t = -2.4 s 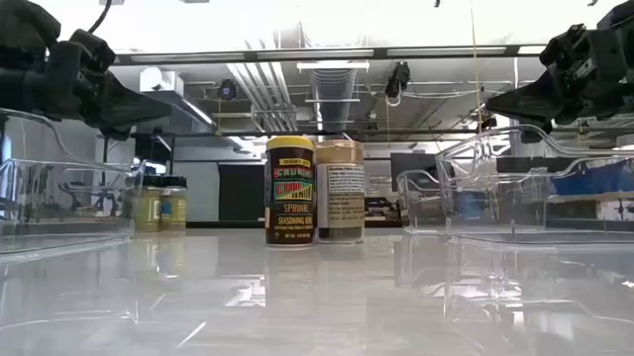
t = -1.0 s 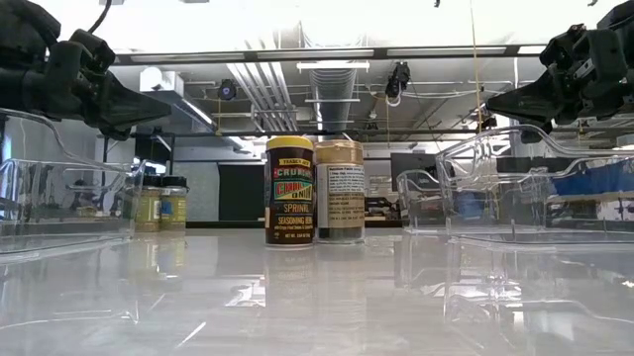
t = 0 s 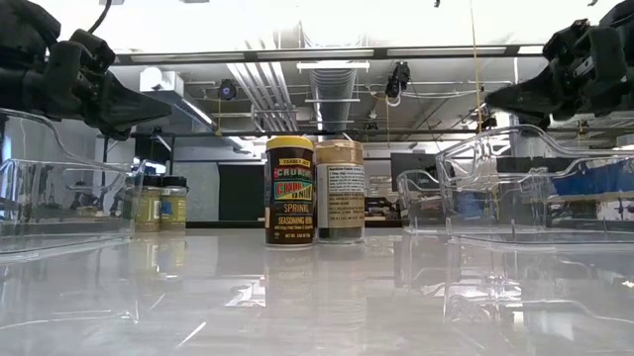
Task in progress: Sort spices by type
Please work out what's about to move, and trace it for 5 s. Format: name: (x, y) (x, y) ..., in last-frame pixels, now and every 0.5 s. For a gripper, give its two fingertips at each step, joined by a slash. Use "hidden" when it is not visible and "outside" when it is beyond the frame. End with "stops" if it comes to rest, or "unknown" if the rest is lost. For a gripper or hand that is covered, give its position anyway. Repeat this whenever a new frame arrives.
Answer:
robot's right gripper: (485, 113)/(485, 113) (483, 95)/(483, 95) (485, 46)/(485, 46) (451, 2)/(447, 8) outside/(379, 35) (314, 7)/(305, 56) (283, 100)/(271, 112) (295, 118)/(277, 132) (300, 131)/(279, 141) (295, 141)/(277, 149) (299, 148)/(280, 156)

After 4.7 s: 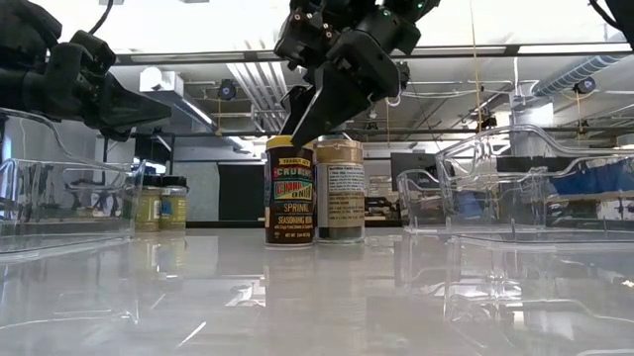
dark seasoning jar with yellow lid: (290, 192) (291, 192) (288, 145) (285, 98) (348, 93) (453, 117) (517, 142) (519, 168) (520, 182) stops
robot's right gripper: (297, 144)/(278, 152) (298, 151)/(281, 157) (295, 154)/(284, 158) (282, 89)/(269, 105) outside (497, 50)/(481, 66) (524, 122)/(507, 131) (523, 145)/(500, 150) (531, 148)/(501, 152) (535, 151)/(499, 156) (523, 124)/(484, 136)

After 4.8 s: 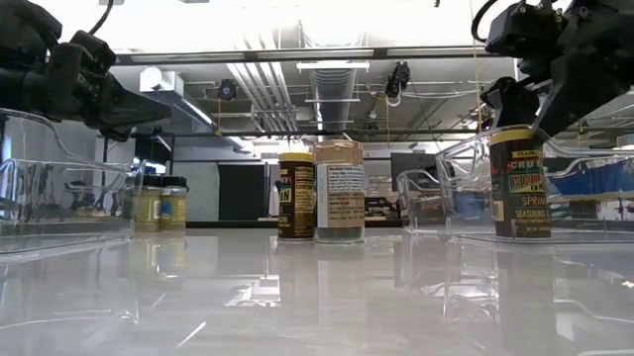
dark seasoning jar with yellow lid: (296, 197) (296, 197) (296, 197) (296, 197) (296, 197) (297, 197) (300, 196) (289, 177) (307, 103) (399, 44) (496, 67)
robot's right gripper: (532, 142)/(493, 150) (477, 59)/(450, 85) (361, 44)/(366, 67) (284, 114)/(318, 132) (276, 149)/(315, 158) (280, 161)/(318, 169) (283, 168)/(315, 175) (278, 161)/(304, 166) (268, 68)/(278, 79) outside/(424, 15) (569, 3)/(534, 27)

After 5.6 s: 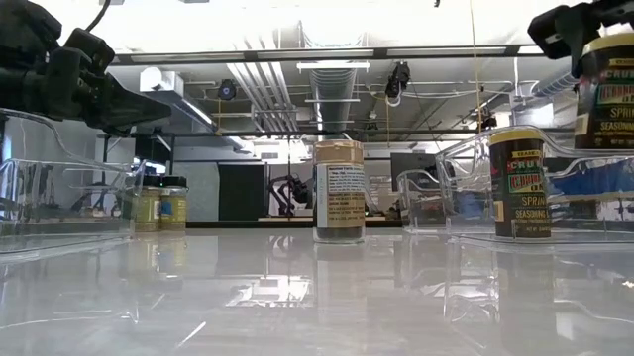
dark seasoning jar with yellow lid: (611, 94) (593, 119) (585, 133) (580, 154) (580, 169) (579, 171) (578, 176) (579, 179) (580, 182) (577, 183) (574, 184)
robot's right gripper: outside/(588, 70) outside/(572, 89) (626, 94)/(563, 103) (622, 116)/(561, 125) (617, 132)/(557, 137) (614, 134)/(553, 139) (615, 139)/(552, 144) (613, 139)/(549, 143) (611, 138)/(548, 143) (603, 139)/(536, 143) (595, 139)/(532, 142)

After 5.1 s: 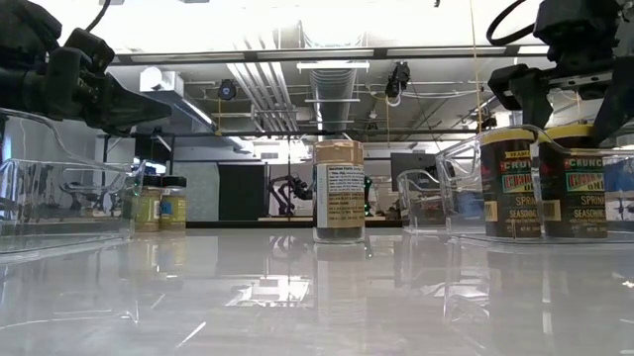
robot's right gripper: (594, 139)/(532, 142) (585, 143)/(525, 144) (583, 143)/(526, 144) (566, 100)/(502, 110) (496, 51)/(448, 76) (363, 81)/(365, 100) (340, 105)/(357, 111) (327, 74)/(348, 86) (322, 84)/(348, 105) (319, 122)/(352, 143) (321, 126)/(352, 146)

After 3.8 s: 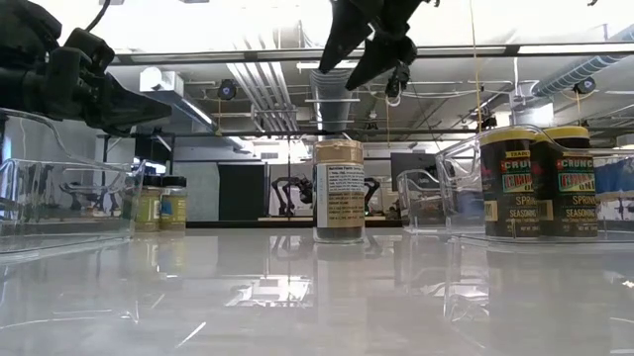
glass spice jar with tan lid: (340, 192) (340, 192) (340, 192) (340, 192) (340, 192) (340, 192) (341, 191) (357, 167) (396, 113) (511, 73) (586, 49)
robot's right gripper: (325, 74)/(348, 88) (318, 112)/(351, 137) (319, 123)/(351, 144) (322, 137)/(354, 155) (321, 176)/(353, 185) (316, 166)/(351, 178) (322, 168)/(346, 177) (319, 128)/(321, 145) (406, 71)/(347, 99) (628, 5)/(463, 59) outside

